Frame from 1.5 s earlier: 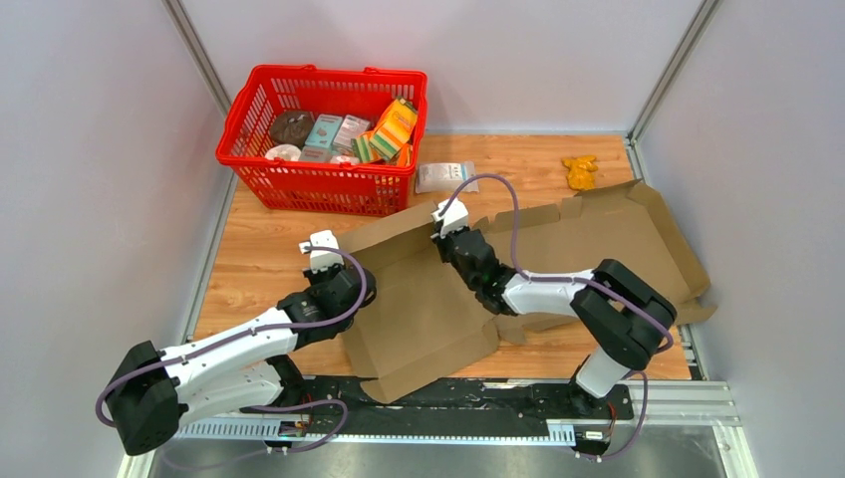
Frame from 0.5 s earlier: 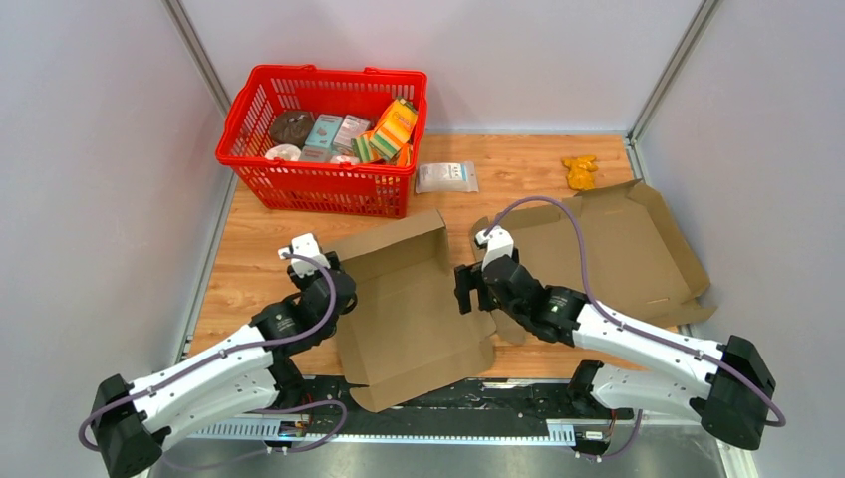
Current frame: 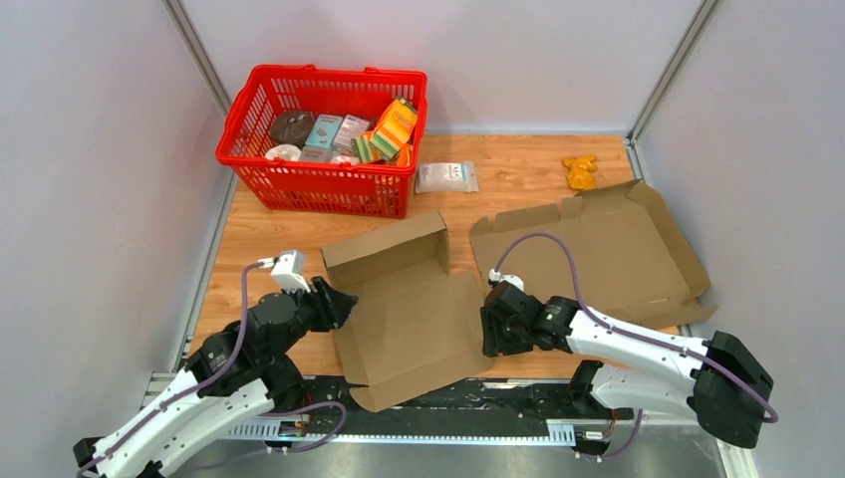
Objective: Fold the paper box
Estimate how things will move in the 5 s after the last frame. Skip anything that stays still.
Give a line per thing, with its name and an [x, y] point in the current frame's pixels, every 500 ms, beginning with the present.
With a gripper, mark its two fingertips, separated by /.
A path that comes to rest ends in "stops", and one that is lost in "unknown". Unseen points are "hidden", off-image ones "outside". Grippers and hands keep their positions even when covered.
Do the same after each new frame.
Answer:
brown cardboard box: [408, 309] [401, 295] [395, 280] [393, 266] [396, 265] [399, 263] [395, 266] [400, 289] [407, 302] [393, 277] [389, 273]
robot's left gripper: [343, 296]/[358, 296] [426, 326]/[440, 341] [410, 336]/[427, 331] [415, 361]/[436, 346] [401, 335]/[415, 320] [390, 321]/[397, 316] [379, 323]/[379, 323] [360, 345]/[360, 345] [349, 305]/[349, 305] [333, 277]/[333, 277] [342, 270]/[342, 270]
robot's right gripper: [484, 351]/[502, 348] [486, 351]/[486, 351] [475, 333]/[475, 333] [467, 313]/[467, 313] [465, 313]/[465, 313] [465, 316]/[465, 316] [463, 314]/[482, 319] [466, 297]/[500, 282] [437, 292]/[466, 264] [450, 232]/[482, 225] [454, 274]/[470, 276]

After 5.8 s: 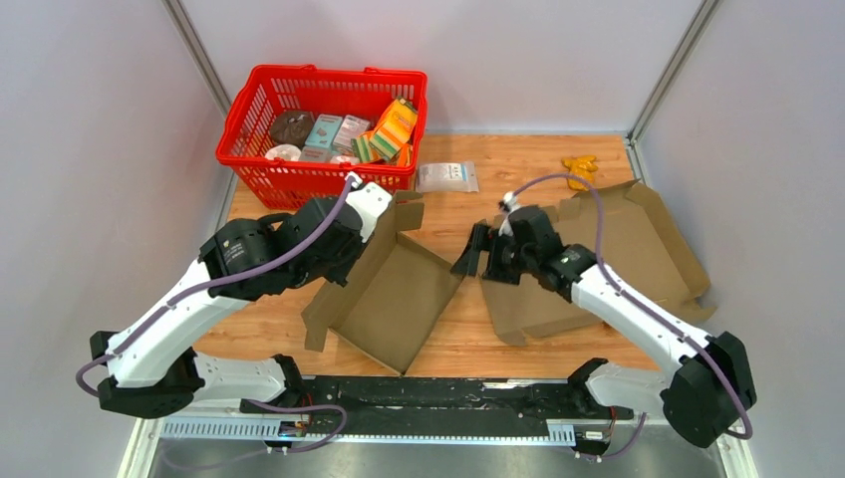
clear plastic packet with white label: [446, 177] [446, 177] [446, 177] [445, 177] [467, 174] [441, 271] [402, 314] [412, 312] [415, 317] [418, 321] [423, 316]
robot's left gripper: [351, 254]/[351, 254] [346, 259]/[346, 259] [348, 261]/[348, 261] [349, 262]/[349, 262] [354, 263]/[354, 263] [355, 261]/[355, 261] [354, 262]/[354, 262] [357, 265]/[357, 265] [353, 269]/[353, 269] [354, 266]/[354, 266] [291, 246]/[316, 253]
robot's right gripper: [454, 268]/[482, 274] [472, 181]/[488, 195] [466, 175]/[478, 193] [469, 179]/[470, 182] [481, 165]/[481, 165] [461, 257]/[461, 257] [419, 297]/[420, 297] [442, 257]/[463, 246] [412, 240]/[423, 221] [409, 227]/[409, 227] [463, 209]/[463, 209]

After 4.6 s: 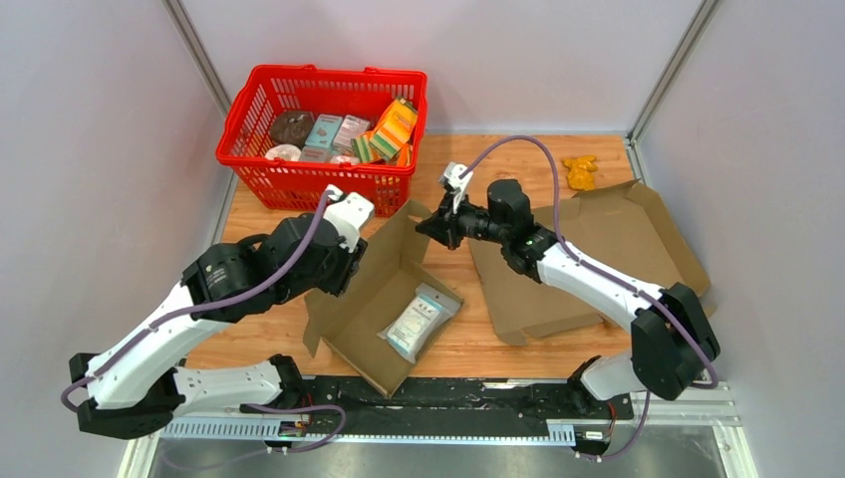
brown cardboard box: [383, 300] [395, 281] [407, 262] [409, 257] [403, 264] [401, 267] [402, 267] [398, 281] [395, 287] [377, 294] [358, 300]
clear plastic packet with white label: [419, 322] [425, 313] [432, 304] [432, 302] [422, 309] [419, 306] [416, 281] [417, 290] [415, 297] [395, 299] [374, 302]
robot's left gripper: [343, 256]/[356, 266] [293, 247]/[318, 253] [317, 239]/[340, 244] [327, 226]/[344, 229] [338, 234]/[338, 234] [341, 236]/[341, 236] [342, 255]/[342, 255] [344, 263]/[344, 263] [343, 266]/[343, 266] [330, 284]/[343, 284] [297, 292]/[307, 294]
robot's right gripper: [418, 224]/[418, 224] [469, 210]/[469, 210] [472, 212]/[472, 212] [471, 212]/[471, 212] [464, 221]/[464, 221] [464, 229]/[464, 229] [464, 258]/[464, 258] [466, 282]/[495, 278] [435, 274]/[464, 249] [415, 282]/[423, 269] [410, 330]/[420, 307]

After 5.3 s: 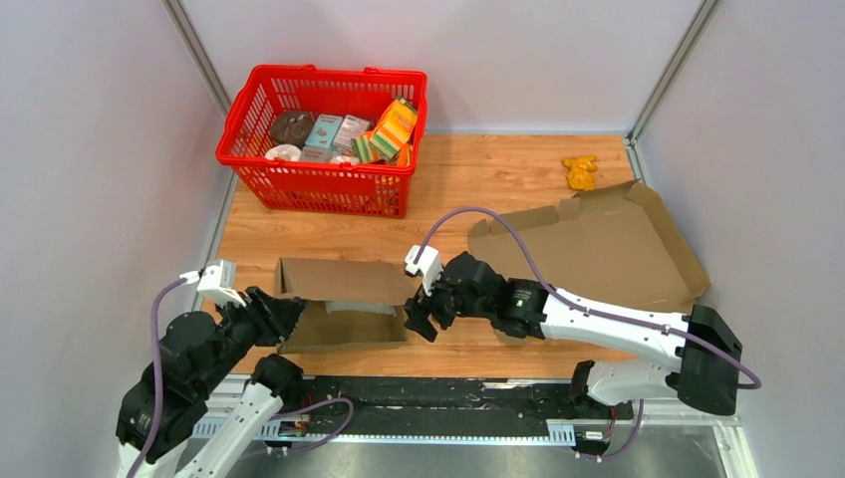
brown cardboard box: [345, 304] [338, 304] [333, 305] [333, 305] [330, 302] [329, 304] [340, 296] [377, 287] [401, 281] stops
robot's left gripper: [293, 301]/[305, 300] [288, 323]/[301, 320] [281, 301]/[285, 301] [345, 310]/[347, 310] [319, 298]/[338, 294] [244, 305]/[265, 279] [278, 296]/[285, 279] [322, 272]/[329, 261] [340, 270]/[347, 264] [358, 288]/[364, 285] [350, 285]/[358, 282]
robot's right gripper: [405, 324]/[421, 297] [395, 286]/[413, 263] [396, 310]/[418, 280] [392, 290]/[413, 281] [375, 296]/[391, 295] [375, 295]/[393, 292] [382, 291]/[400, 289] [423, 267]/[443, 269] [438, 267]/[455, 266] [442, 285]/[447, 285] [447, 279]/[453, 279]

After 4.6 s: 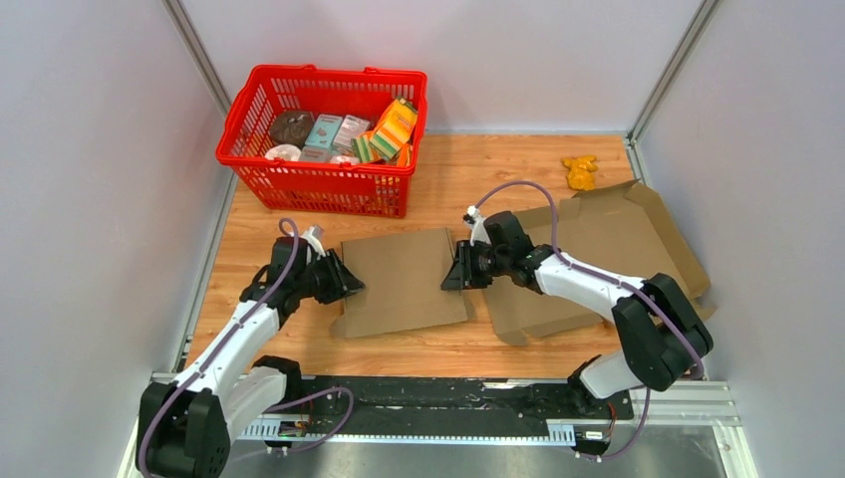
robot's left gripper: [356, 289]/[362, 285] [348, 293]/[356, 289] [330, 295]/[348, 288] [348, 309]/[363, 300] [326, 305]/[348, 293] [339, 329]/[359, 315] [356, 336]/[375, 321] [354, 334]/[371, 320] [343, 336]/[358, 326] [347, 332]/[356, 327] [350, 332]/[356, 328]
robot's right gripper: [442, 285]/[448, 285] [449, 287]/[456, 286] [455, 278]/[473, 276] [452, 285]/[471, 283] [453, 291]/[476, 290] [452, 304]/[475, 303] [444, 311]/[465, 311] [445, 310]/[467, 310] [452, 311]/[470, 309] stops

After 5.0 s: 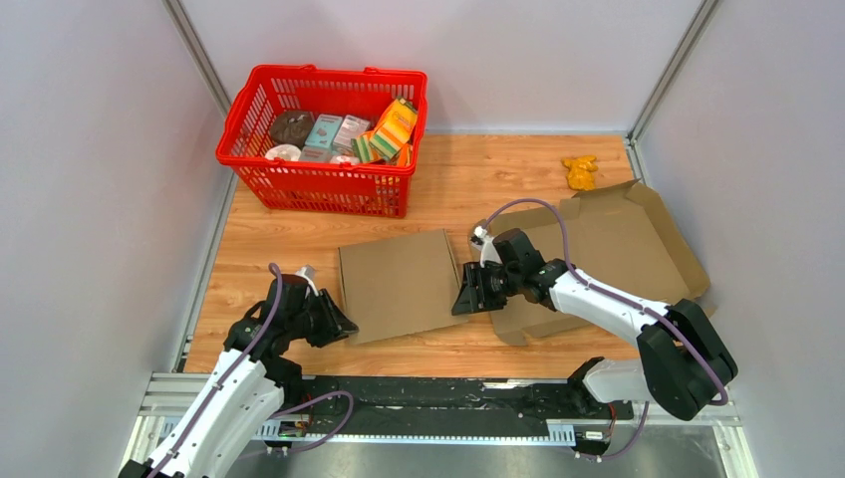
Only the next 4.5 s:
brown cardboard box: [400, 288] [400, 287] [397, 281] [395, 277] [392, 268] [392, 268] [392, 268] [393, 268] [398, 273] [401, 278]
robot's left gripper: [350, 332]/[356, 328] [348, 331]/[352, 329] [345, 327]/[348, 326] [333, 329]/[346, 322] [331, 320]/[346, 313] [328, 310]/[349, 301] [337, 300]/[359, 292] [341, 299]/[362, 294] [339, 291]/[354, 289] [340, 298]/[352, 293]
robot's right gripper: [452, 311]/[464, 310] [453, 312]/[463, 310] [454, 312]/[463, 309] [455, 306]/[466, 302] [446, 300]/[459, 293] [439, 298]/[457, 284] [433, 300]/[449, 284] [434, 301]/[450, 285] [442, 294]/[458, 286] [448, 272]/[463, 274]

